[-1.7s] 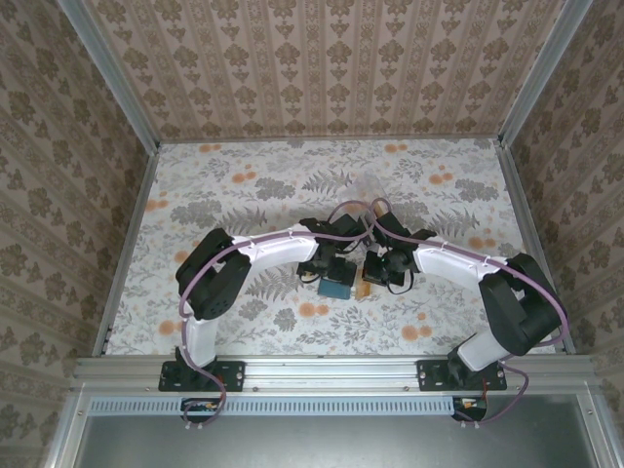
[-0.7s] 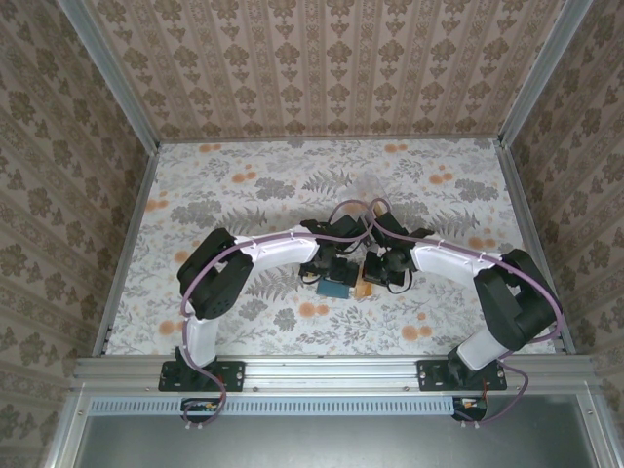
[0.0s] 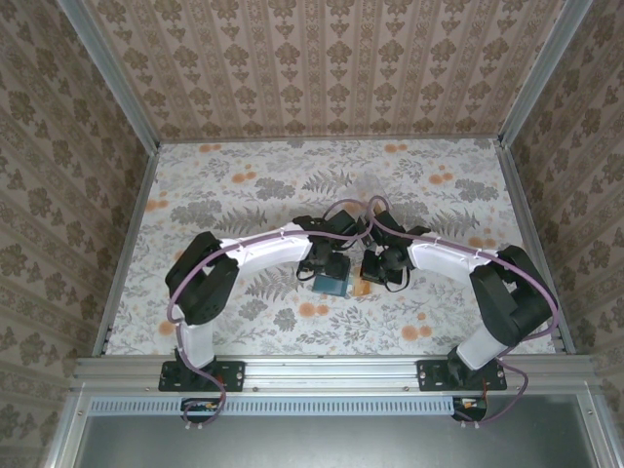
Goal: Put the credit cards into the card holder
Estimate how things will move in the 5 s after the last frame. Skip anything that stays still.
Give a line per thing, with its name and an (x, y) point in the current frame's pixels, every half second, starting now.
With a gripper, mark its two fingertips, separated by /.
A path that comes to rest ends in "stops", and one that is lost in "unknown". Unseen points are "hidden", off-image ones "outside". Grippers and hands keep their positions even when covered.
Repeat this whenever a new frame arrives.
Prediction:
orange credit card: (361, 281) (360, 280) (360, 280) (360, 279) (364, 274) (356, 274) (349, 276) stops
robot's left gripper: (313, 267)/(337, 273) (306, 264)/(319, 266) (298, 259)/(315, 260) (305, 259)/(311, 259) (311, 263)/(311, 263) (313, 264)/(314, 263) (313, 264)/(321, 261) (316, 262)/(323, 259) (317, 262)/(324, 259) (320, 261)/(324, 260) (324, 260)/(324, 260)
robot's right gripper: (368, 279)/(368, 279) (367, 278)/(367, 278) (367, 277)/(367, 278) (366, 277)/(367, 277) (370, 269)/(371, 269) (352, 262)/(352, 262) (352, 271)/(352, 271) stops

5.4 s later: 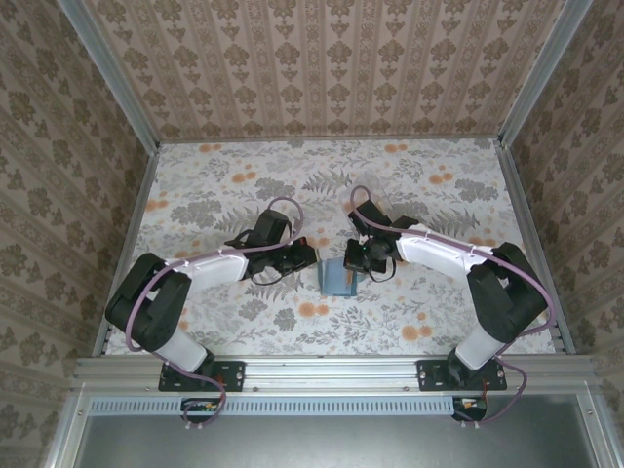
orange credit card: (348, 271) (355, 263) (361, 262) (361, 271) (352, 269) (337, 273) (333, 277) stops
robot's left gripper: (316, 260)/(316, 260) (309, 268)/(310, 268) (308, 270)/(308, 270) (308, 270)/(308, 270) (308, 271)/(308, 271) (308, 272)/(308, 272) (296, 275)/(305, 271) (304, 271)/(311, 269) (302, 278)/(308, 277) stops
robot's right gripper: (350, 267)/(351, 267) (358, 258)/(359, 258) (366, 255)/(367, 255) (364, 270)/(364, 270) (354, 266)/(355, 266) (336, 270)/(337, 270) (333, 274)/(334, 274) (333, 273)/(333, 273) (338, 275)/(338, 275) (340, 277)/(341, 277) (335, 276)/(335, 276)

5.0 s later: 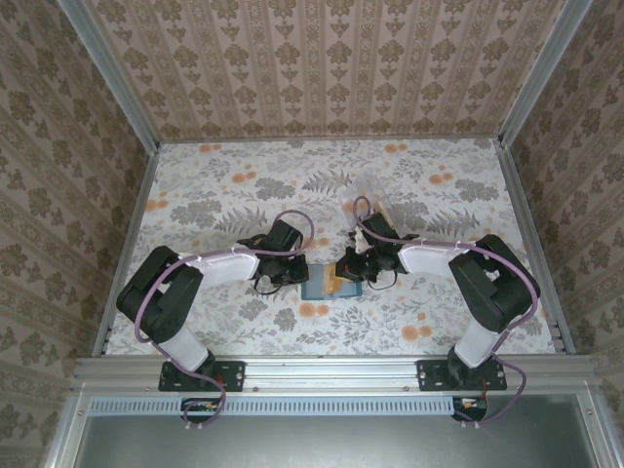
orange credit card: (331, 279) (327, 280) (318, 279) stops
robot's right gripper: (335, 276)/(335, 276) (330, 278)/(330, 278) (322, 277)/(322, 277) (323, 277)/(329, 279) (328, 279)/(329, 279) (321, 279)/(322, 280) (338, 280)/(341, 280) (342, 273)/(345, 274) (329, 278)/(332, 278) (326, 278)/(328, 279) (324, 279)/(326, 280)

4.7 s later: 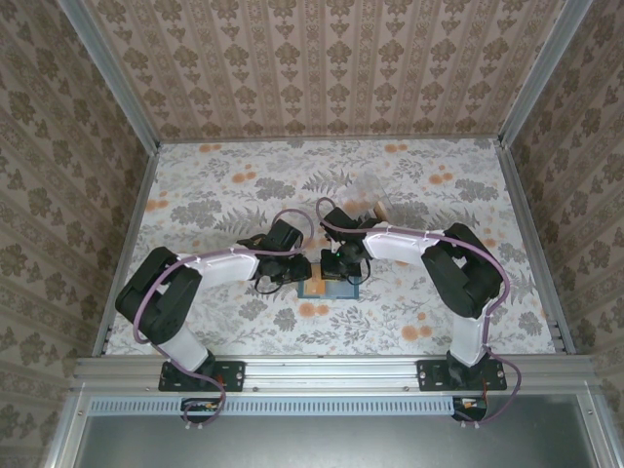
robot's left gripper: (298, 276)/(306, 274) (299, 276)/(306, 274) (299, 276)/(305, 274) (299, 276)/(305, 274) (299, 276)/(304, 275) (299, 275)/(305, 274) (298, 276)/(306, 274) (289, 267)/(307, 264) (276, 261)/(297, 256) stops
robot's right gripper: (325, 279)/(327, 279) (326, 278)/(329, 278) (343, 281)/(347, 281) (362, 281)/(366, 281) (366, 282)/(370, 283) (372, 284)/(375, 285) (373, 262)/(380, 263) (371, 231)/(382, 230) (372, 219)/(383, 215) stops

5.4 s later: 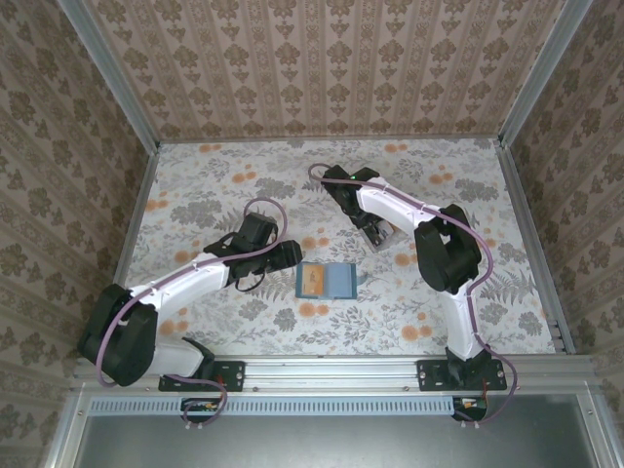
white credit card: (372, 232) (373, 231) (373, 230) (370, 226) (364, 223) (349, 227) (329, 227) (325, 226) (322, 229) (309, 252) (312, 262)
robot's left gripper: (273, 261)/(296, 255) (274, 262)/(296, 256) (274, 262)/(297, 256) (277, 260)/(297, 255) (279, 255)/(298, 249) (292, 237)/(308, 228) (311, 230)/(320, 223) (317, 224)/(318, 224) (313, 226)/(313, 226) (302, 247)/(302, 247) (302, 264)/(302, 264)
robot's right gripper: (378, 218)/(385, 213) (381, 216)/(384, 214) (383, 215)/(385, 214) (381, 213)/(381, 213) (377, 210)/(378, 210) (355, 223)/(356, 223) (336, 220)/(336, 220) (334, 221)/(334, 222) (335, 225)/(339, 228) (337, 248)/(343, 250) (346, 272)/(348, 272)

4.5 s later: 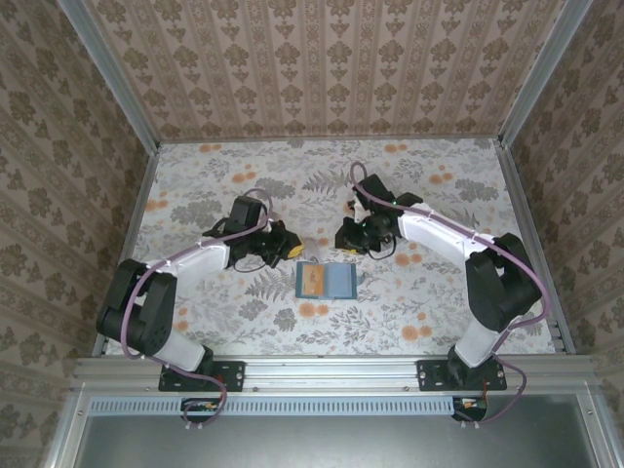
white credit card: (309, 252) (312, 262) (314, 272) (317, 277) (321, 278) (326, 280) (328, 280) stops
robot's left gripper: (302, 247)/(302, 247) (302, 264)/(302, 264) (307, 272)/(307, 272) (313, 271)/(313, 271) (312, 274)/(313, 274) (319, 275)/(319, 275) (321, 276)/(322, 275) (320, 278)/(328, 277) (322, 278)/(333, 277) (317, 277)/(334, 277) (311, 266)/(329, 266)
robot's right gripper: (337, 248)/(343, 249) (346, 272)/(348, 272) (357, 281)/(359, 281) (359, 282)/(360, 282) (359, 282)/(359, 283) (358, 283)/(359, 283) (358, 283)/(358, 283) (353, 282)/(353, 282) (351, 282)/(352, 282) (352, 280)/(355, 281) (355, 261)/(362, 262)

